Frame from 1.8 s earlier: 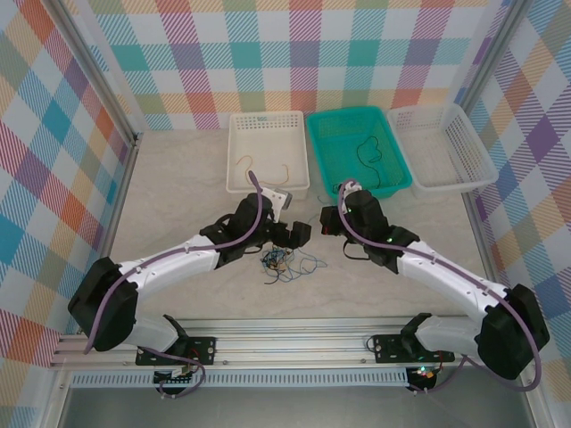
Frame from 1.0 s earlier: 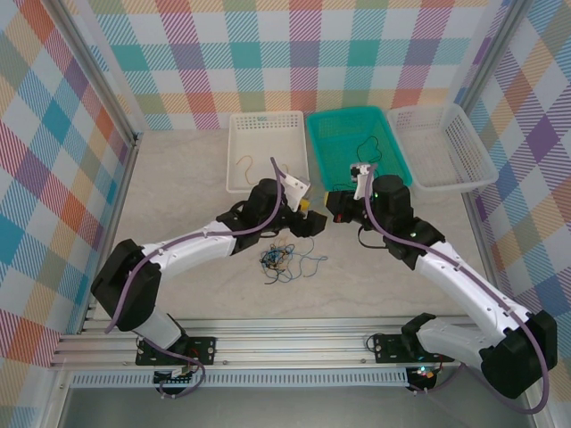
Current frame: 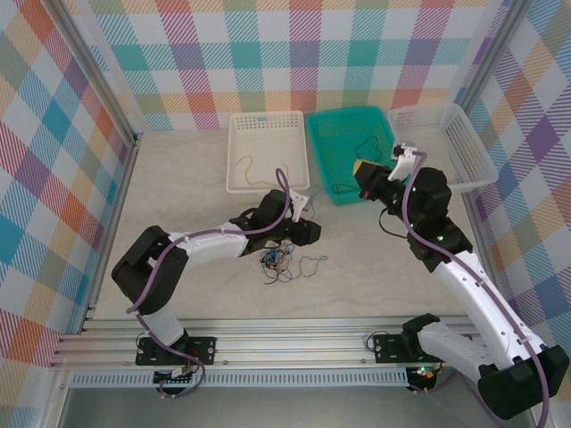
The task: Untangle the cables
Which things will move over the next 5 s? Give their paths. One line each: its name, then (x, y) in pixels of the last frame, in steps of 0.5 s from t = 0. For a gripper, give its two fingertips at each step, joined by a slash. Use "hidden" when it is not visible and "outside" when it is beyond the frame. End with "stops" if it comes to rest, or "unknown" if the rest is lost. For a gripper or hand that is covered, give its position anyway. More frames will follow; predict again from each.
blue cable: (328, 191) (362, 164) (418, 116) (436, 122) (428, 87) (454, 87) (436, 138) (433, 141) (451, 103) (460, 83) (438, 133)
robot's left gripper: (309, 225)/(320, 230) (293, 243)/(307, 247) (285, 245)/(302, 250) (283, 244)/(303, 249) (280, 225)/(305, 229) (277, 225)/(303, 228) (280, 229)/(306, 232) (280, 229)/(306, 231) (281, 228)/(307, 230) stops
robot's right gripper: (357, 162)/(357, 162) (409, 112)/(409, 112) (451, 76)/(452, 76) (471, 49)/(471, 49) (465, 54)/(465, 54) (496, 10)/(496, 10) (453, 91)/(454, 91) (482, 31)/(483, 31) outside (482, 39)/(482, 39) (437, 131)/(438, 131)

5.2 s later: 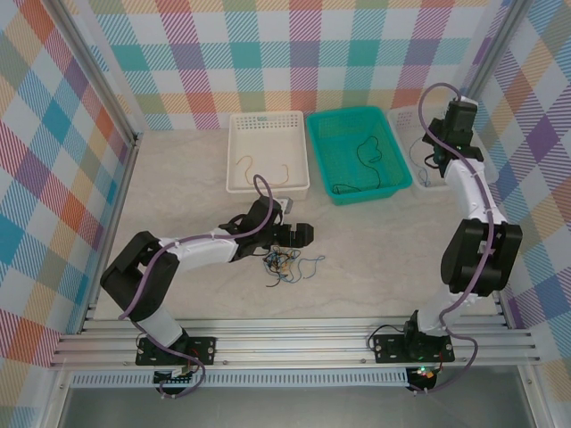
blue cable: (427, 157) (436, 161) (443, 164) stops
robot's left gripper: (284, 231)/(310, 232) (271, 223)/(299, 223) (259, 224)/(288, 221) (251, 231)/(280, 225) (251, 234)/(280, 226) (252, 238)/(281, 230) (252, 248)/(281, 239) (260, 260)/(287, 255) (264, 259)/(283, 255) (266, 258)/(278, 255) (278, 254)/(279, 254)
robot's right gripper: (445, 128)/(445, 128) (471, 113)/(481, 116) (441, 121)/(472, 132) (424, 138)/(448, 157) (398, 162)/(419, 181) (348, 186)/(371, 195) (327, 205)/(350, 210) (330, 206)/(355, 211) stops

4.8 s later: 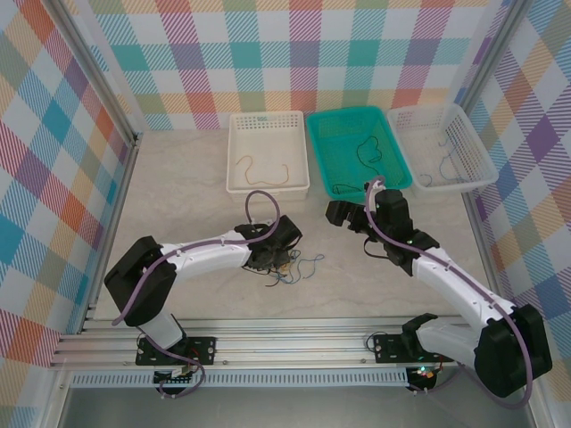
blue cable: (293, 267) (297, 262) (314, 257) (324, 253) (321, 251) (318, 249) (315, 249) (323, 253) (331, 253) (335, 253) (335, 255)
black cable: (278, 264) (290, 256) (311, 248) (323, 243) (322, 242) (320, 242) (320, 245) (329, 248) (336, 246) stops
orange cable: (284, 262) (293, 257) (315, 251) (328, 247) (328, 246) (327, 244) (334, 242) (343, 241) (344, 238) (344, 240) (343, 243)
robot's left gripper: (270, 258)/(277, 256) (283, 249)/(284, 249) (302, 242)/(302, 242) (315, 235)/(315, 235) (314, 234)/(315, 234) (316, 232)/(316, 232) (303, 237)/(304, 237) (284, 252)/(287, 252) (278, 251)/(295, 251) (299, 254)/(318, 250) (295, 254)/(318, 247)
robot's right gripper: (329, 207)/(354, 212) (330, 206)/(355, 211) (331, 214)/(357, 220) (323, 234)/(345, 239) (320, 242)/(335, 244) (315, 246)/(327, 246) (344, 254)/(345, 254) (356, 254)/(356, 254) (353, 250)/(361, 253) (340, 239)/(363, 243) (332, 240)/(342, 241)

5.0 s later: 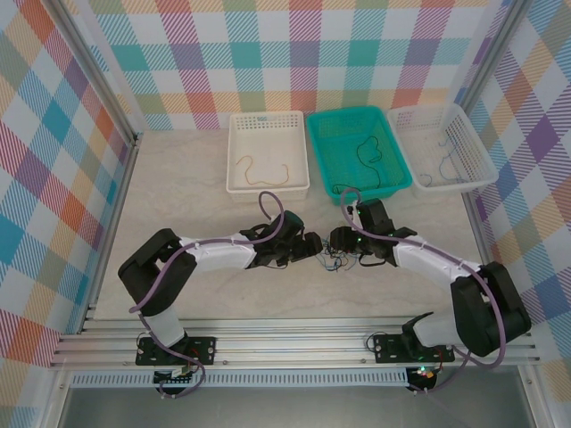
blue cable: (335, 255) (334, 255) (334, 253) (328, 253) (324, 254) (324, 254) (323, 251) (318, 247) (311, 248) (308, 247) (303, 249)
black cable: (338, 250) (337, 249) (335, 242) (327, 237) (324, 235) (327, 234) (329, 229) (339, 218) (358, 207) (353, 211) (352, 201)
orange cable: (343, 243) (340, 244) (337, 242) (333, 242) (332, 243) (333, 243) (333, 239) (332, 237) (328, 239) stops
robot's left gripper: (295, 254)/(318, 247) (289, 253)/(316, 244) (298, 240)/(324, 240) (294, 228)/(322, 239) (306, 221)/(327, 235) (315, 220)/(326, 226) (317, 228)/(321, 229) (303, 237)/(307, 238) (283, 242)/(287, 242) (286, 229)/(314, 236) (322, 208)/(346, 222)
robot's right gripper: (332, 239)/(342, 241) (331, 237)/(336, 237) (331, 232)/(331, 232) (323, 227)/(324, 227) (319, 224)/(320, 224) (322, 222)/(322, 222) (338, 213)/(339, 213) (365, 202)/(366, 202) (395, 181)/(395, 181) (368, 185)/(368, 186) (357, 188)/(357, 188)

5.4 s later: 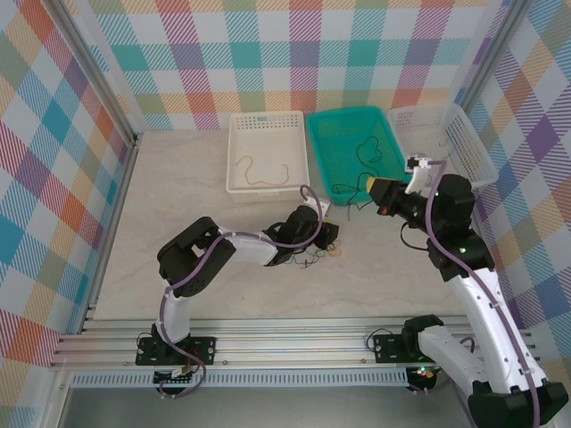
black cable: (359, 192) (375, 181) (368, 176) (361, 167) (357, 156) (354, 161) stops
robot's left gripper: (329, 223)/(337, 227) (310, 237)/(321, 241) (299, 225)/(321, 229) (261, 222)/(290, 220) (221, 235)/(247, 222) (224, 238)/(251, 226) (260, 218)/(288, 213) (290, 229)/(312, 234) (301, 235)/(318, 242) (309, 238)/(320, 243) (309, 240)/(313, 242)
robot's right gripper: (369, 179)/(369, 179) (400, 168)/(400, 168) (386, 165)/(387, 165) (380, 147)/(380, 147) (364, 123)/(366, 124) (360, 137)/(386, 149) (363, 167)/(390, 177) (363, 199)/(390, 208) (359, 199)/(385, 208) stops

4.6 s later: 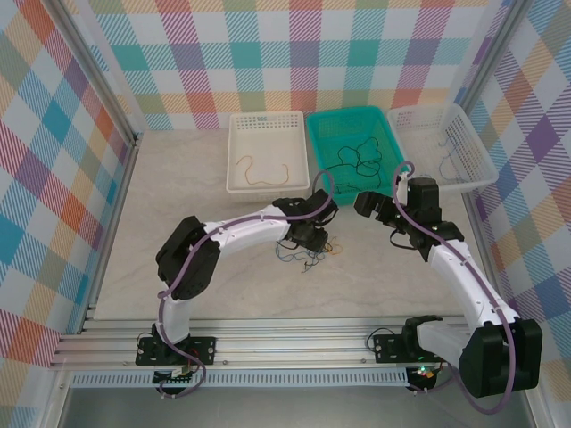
blue cable: (300, 247) (300, 247) (302, 248) (304, 249) (304, 248) (303, 245) (301, 240) (301, 239) (301, 237) (303, 228) (305, 218)
robot's left gripper: (309, 238)/(319, 243) (310, 240)/(313, 241) (313, 238)/(313, 238) (318, 233)/(319, 233) (320, 232)/(321, 232) (318, 226)/(319, 226) (312, 211)/(313, 211) (310, 209)/(310, 209) (312, 204)/(313, 204) (315, 190)/(316, 190) (296, 161)/(297, 161)
robot's right gripper: (358, 200)/(384, 208) (358, 200)/(383, 208) (351, 209)/(374, 216) (340, 223)/(359, 235) (327, 229)/(344, 240) (317, 238)/(335, 240) (308, 242)/(327, 232) (300, 233)/(320, 223) (303, 220)/(320, 218) (307, 229)/(318, 229) (311, 234)/(324, 235)

